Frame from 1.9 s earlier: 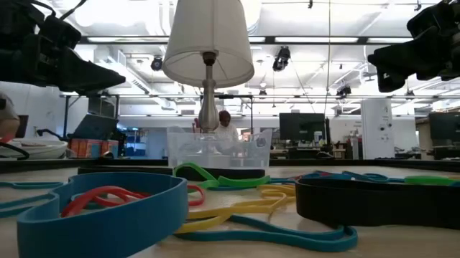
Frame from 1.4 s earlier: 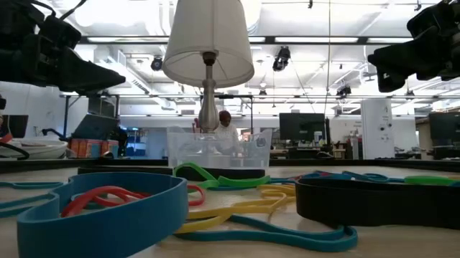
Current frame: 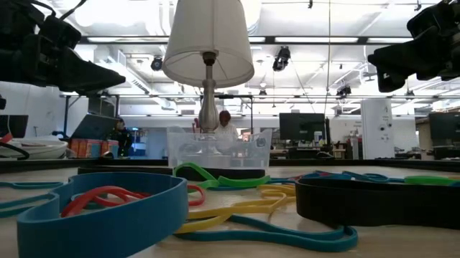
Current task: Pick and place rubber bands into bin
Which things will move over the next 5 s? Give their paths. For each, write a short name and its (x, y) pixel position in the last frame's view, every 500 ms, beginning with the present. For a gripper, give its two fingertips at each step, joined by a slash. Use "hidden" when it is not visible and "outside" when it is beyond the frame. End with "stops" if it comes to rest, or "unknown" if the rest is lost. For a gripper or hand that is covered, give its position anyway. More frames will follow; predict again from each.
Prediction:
robot's left gripper: (122, 89)/(116, 86) (122, 89)/(116, 86) (125, 65)/(120, 61) (125, 46)/(120, 40) (125, 45)/(120, 38) (127, 46)/(124, 41) (134, 41)/(128, 35) (174, 51)/(168, 46) (175, 61)/(169, 58) (165, 96)/(158, 97) (126, 128)/(120, 130)
robot's right gripper: (374, 55)/(369, 59) (374, 55)/(369, 59) (373, 52)/(368, 56) (376, 17)/(370, 22) (376, 19)/(370, 23) (379, 26)/(372, 30) (392, 5)/(384, 7) (390, 16)/(382, 18) (391, 15)/(382, 19) (390, 18)/(381, 22) (390, 20)/(381, 24)

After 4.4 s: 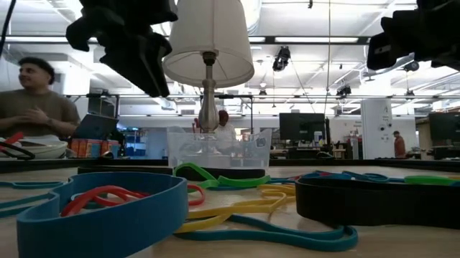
wide black rubber band: (125, 171) (125, 171) (125, 171) (125, 171) (125, 171) (119, 163) (119, 140) (143, 112) (181, 82) (196, 100) (205, 114)
robot's left gripper: (166, 94)/(159, 95) (136, 122)/(129, 124) (116, 151)/(108, 156) (110, 168)/(101, 174) (103, 174)/(100, 176) (98, 158)/(98, 158) (110, 103)/(110, 103) (147, 79)/(147, 79) (187, 48)/(187, 48) (207, 67)/(207, 67) (210, 84)/(210, 84)
robot's right gripper: (390, 17)/(382, 21) (390, 19)/(381, 24) (390, 21)/(381, 25) (390, 21)/(381, 26) (390, 22)/(381, 26) (390, 22)/(381, 26) (390, 24)/(381, 28) stops

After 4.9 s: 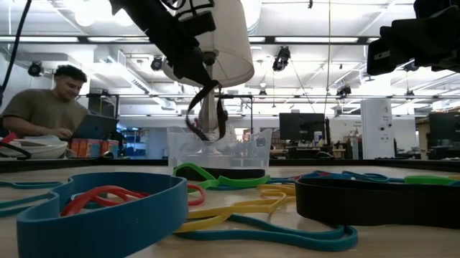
wide black rubber band: (206, 113) (205, 120) (211, 166) stops
robot's left gripper: (210, 84)/(210, 84) (210, 86)/(211, 88) (207, 85)/(209, 90) (197, 37)/(195, 38) (156, 18)/(149, 19) (144, 18)/(134, 18) (138, 18)/(126, 18) stops
robot's right gripper: (389, 26)/(381, 31) (389, 27)/(381, 31) (392, 35)/(383, 40) (406, 27)/(395, 31) (341, 2)/(333, 6) (298, 76)/(290, 76) (251, 130)/(246, 127) (249, 161)/(246, 158) (253, 170)/(250, 166) (257, 177)/(254, 174) (260, 181)/(259, 181)

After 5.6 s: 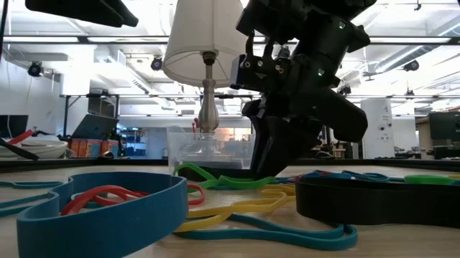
wide black rubber band: (224, 175) (225, 175) (225, 175) (224, 175) (223, 174) (222, 170) (224, 134) (223, 94) (224, 120) (227, 150) (229, 157)
robot's right gripper: (261, 183)/(255, 179) (261, 182)/(257, 179) (260, 180)/(256, 178) (256, 175)/(252, 173) (253, 174)/(253, 174) (244, 161)/(244, 161) (240, 93)/(240, 93) (237, 56)/(237, 56) (230, 91)/(230, 91) (229, 103)/(229, 103) (274, 100)/(267, 102)

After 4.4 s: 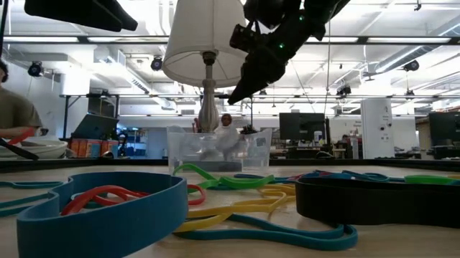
wide blue rubber band: (103, 214) (103, 214) (103, 214) (103, 214) (103, 214) (103, 214) (103, 214) (103, 214) (103, 214) (105, 211) (140, 180)
thin red rubber band: (133, 199) (133, 199) (133, 199) (133, 199) (133, 199) (133, 199) (133, 199) (133, 199) (133, 198) (134, 197) (147, 195)
robot's left gripper: (135, 25)/(123, 25) (134, 27)/(122, 27) (131, 31)/(117, 32) (123, 72)/(96, 75) (175, 85)/(153, 91) (173, 135)/(141, 141) (166, 170)/(148, 175) (159, 178)/(143, 182) (157, 184)/(142, 188) (158, 189)/(156, 190) (181, 157)/(181, 157)
robot's right gripper: (229, 103)/(229, 103) (265, 102)/(259, 103) (350, 54)/(326, 64) (389, 63)/(363, 71) (391, 71)/(371, 77) (394, 73)/(371, 79) (394, 77)/(375, 81) stops

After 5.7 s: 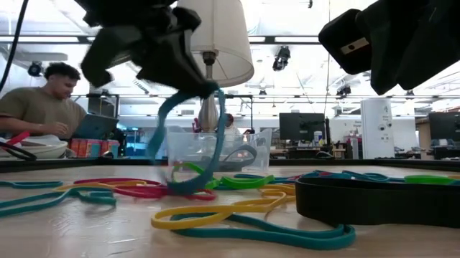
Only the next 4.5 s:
wide blue rubber band: (187, 139) (210, 69) (226, 78) (221, 113) (225, 126) (224, 133) (214, 155) stops
robot's left gripper: (207, 92)/(207, 92) (218, 28)/(218, 28) (227, 48)/(227, 48) (218, 86)/(218, 86) (220, 93)/(221, 96) (214, 95)/(215, 102) (214, 93)/(215, 99) (203, 74)/(202, 79) (178, 52)/(167, 55) (169, 41)/(157, 44)
robot's right gripper: (398, 86)/(380, 90) (399, 89)/(381, 93) (399, 89)/(381, 93) (400, 91)/(382, 95) (401, 93)/(383, 97) (401, 93)/(383, 97) (401, 93)/(382, 97) (402, 145)/(382, 146) (412, 178)/(390, 178) (417, 184)/(395, 183)

